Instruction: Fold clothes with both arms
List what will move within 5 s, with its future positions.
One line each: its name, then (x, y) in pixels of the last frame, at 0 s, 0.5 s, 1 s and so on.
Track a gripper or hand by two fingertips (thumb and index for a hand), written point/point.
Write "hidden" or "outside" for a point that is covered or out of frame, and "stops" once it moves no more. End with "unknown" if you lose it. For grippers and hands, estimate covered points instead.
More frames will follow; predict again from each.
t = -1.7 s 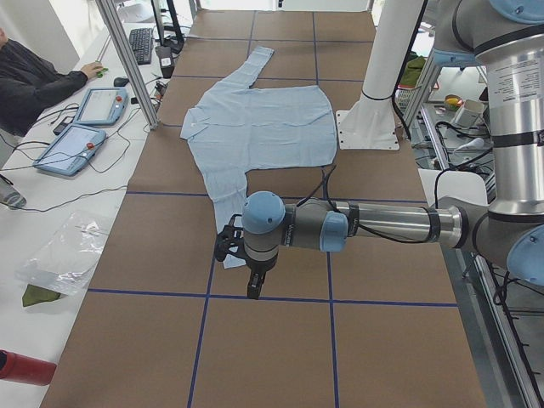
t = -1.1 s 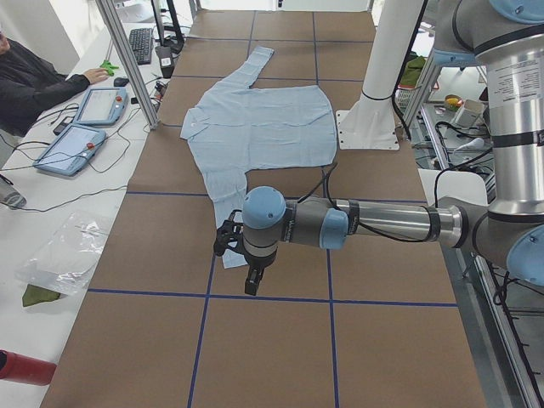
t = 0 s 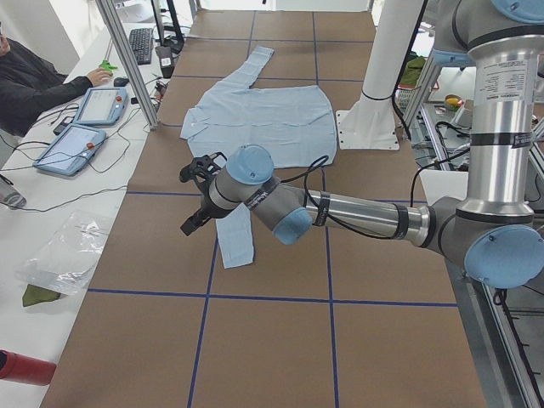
robot's right gripper: (263, 4)/outside (257, 21)/(255, 14) (257, 41)/(256, 35) (260, 47)/(258, 42) (261, 49)/(260, 44) (260, 49)/(259, 46) (257, 46)/(257, 46) (249, 38)/(249, 38) (240, 31)/(240, 31) (227, 52)/(227, 52) (215, 77)/(215, 77)

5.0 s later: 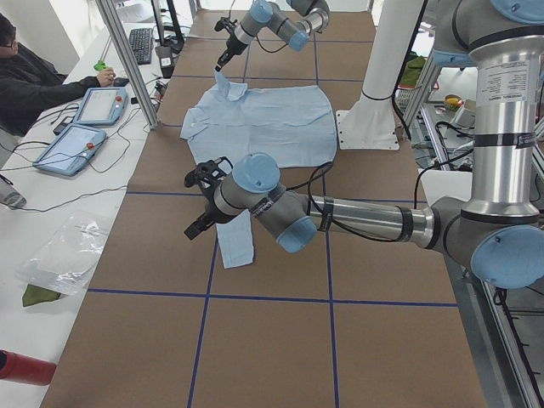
person's left hand: (109, 69)/(115, 73) (104, 68)/(110, 72) (99, 68)/(105, 73) (92, 72)/(98, 77) (85, 75)/(91, 81) (83, 78)/(90, 84) (81, 80)/(88, 86) (75, 81)/(82, 86) (69, 82)/(75, 87) (66, 83)/(71, 87) (64, 85)/(70, 90)
robot's left gripper: (192, 234)/(216, 216) (192, 236)/(216, 217) (192, 236)/(216, 217) (191, 235)/(214, 216) (200, 231)/(221, 212) (218, 231)/(233, 210) (235, 241)/(244, 219) (242, 257)/(247, 240) (245, 262)/(247, 249) (246, 263)/(249, 249) (249, 261)/(251, 248)
robot's right gripper: (215, 78)/(215, 78) (217, 104)/(217, 104) (219, 116)/(220, 115) (206, 108)/(214, 99) (203, 72)/(209, 63) (222, 27)/(222, 18) (238, 15)/(236, 8) stops

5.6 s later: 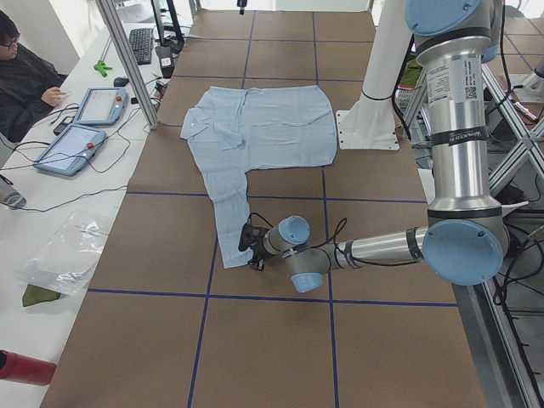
light blue long-sleeved shirt: (254, 141) (254, 141) (254, 141) (254, 139) (256, 136) (257, 133) (258, 130) stops
person's left hand: (60, 89)/(67, 94) (60, 90)/(68, 95) (61, 90)/(69, 95) (62, 89)/(70, 94) (63, 84)/(72, 90) (65, 86)/(74, 93) (67, 88)/(75, 96) (68, 89)/(77, 97) (70, 88)/(78, 96) (68, 90)/(75, 97) (67, 91)/(72, 99)
robot's left gripper: (250, 262)/(252, 249) (250, 261)/(252, 252) (252, 257)/(252, 257) (249, 237)/(249, 236) (233, 181)/(233, 180) (220, 131)/(220, 131) (222, 100)/(222, 100) (232, 84)/(232, 84) (245, 91)/(245, 90) (251, 93)/(256, 81) (250, 101)/(257, 85)
robot's right gripper: (241, 15)/(239, 8) (242, 15)/(239, 8) (242, 15)/(239, 8) (242, 15)/(239, 8) (242, 15)/(240, 8) (242, 15)/(240, 8) (242, 15)/(240, 8) (242, 15)/(240, 8) (242, 15)/(240, 8) (243, 16)/(240, 8) (241, 25)/(241, 19)

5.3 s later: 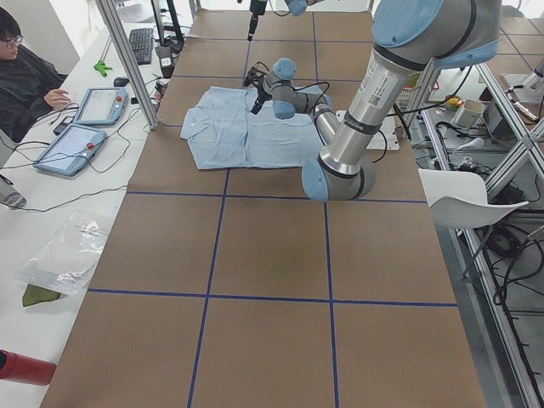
person's left hand: (66, 92)/(71, 99) (64, 92)/(70, 98) (63, 92)/(69, 98) (64, 92)/(71, 98) (65, 92)/(73, 99) (66, 92)/(74, 98) (66, 92)/(75, 98) (67, 92)/(76, 97) (69, 91)/(78, 96) (71, 88)/(79, 93) (71, 86)/(78, 92)
robot's left gripper: (252, 112)/(260, 96) (269, 131)/(276, 114) (303, 156)/(306, 138) (326, 167)/(327, 151) (329, 163)/(329, 154) (330, 163)/(329, 157) (330, 164)/(329, 158) (330, 164)/(329, 159) (329, 160)/(329, 160) (329, 156)/(329, 156) (328, 153)/(328, 153)
robot's right gripper: (249, 41)/(250, 35) (280, 63)/(281, 57) (297, 70)/(298, 62) (298, 71)/(299, 63) (298, 71)/(299, 63) (298, 71)/(299, 64) (298, 71)/(299, 64) (298, 72)/(299, 64) (300, 73)/(301, 65) (306, 76)/(307, 68) (308, 80)/(308, 74)

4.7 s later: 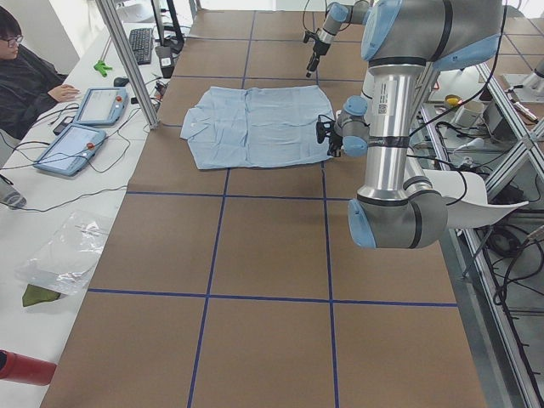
robot's left gripper: (329, 154)/(329, 154) (328, 152)/(328, 152) (327, 151)/(327, 151) (327, 151)/(327, 151) (326, 151)/(326, 151) (326, 151)/(326, 151) (330, 132)/(330, 132) (344, 100)/(344, 100) (315, 105)/(315, 105) (273, 112)/(273, 112) (246, 108)/(247, 108)
robot's right gripper: (307, 77)/(308, 71) (308, 81)/(309, 78) (311, 84)/(311, 81) (312, 88)/(312, 85) (314, 88)/(314, 86) (315, 88)/(315, 88) (316, 79)/(316, 79) (321, 53)/(321, 53) (305, 48)/(305, 48) (269, 57)/(269, 57) (244, 56)/(244, 56)

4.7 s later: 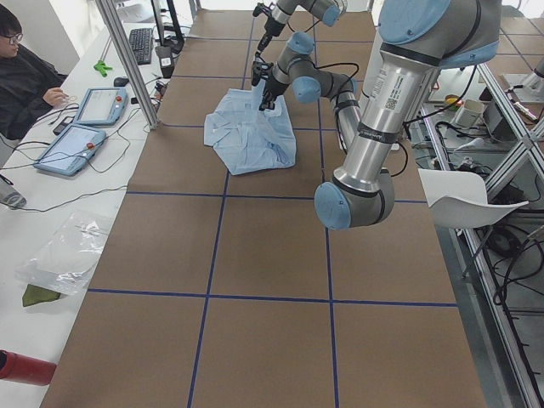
person's left hand: (61, 90)/(69, 96) (64, 85)/(71, 90) (67, 81)/(75, 86) (70, 81)/(79, 86) (73, 80)/(84, 85) (76, 77)/(87, 81) (74, 75)/(84, 78) (75, 73)/(85, 77) (81, 74)/(92, 78) (83, 76)/(94, 81) (83, 79)/(94, 83)
robot's left gripper: (258, 109)/(258, 109) (236, 121)/(236, 121) (221, 145)/(221, 145) (211, 150)/(211, 150) (211, 156)/(211, 156) (214, 156)/(216, 151) (241, 157)/(248, 140) (268, 161)/(272, 145) (272, 164)/(275, 152) (273, 167)/(276, 155) (275, 165)/(277, 158)
robot's right gripper: (254, 56)/(254, 56) (237, 68)/(237, 68) (232, 82)/(232, 82) (230, 81)/(230, 81) (228, 78)/(228, 78) (226, 77)/(227, 75) (226, 79)/(231, 71) stops

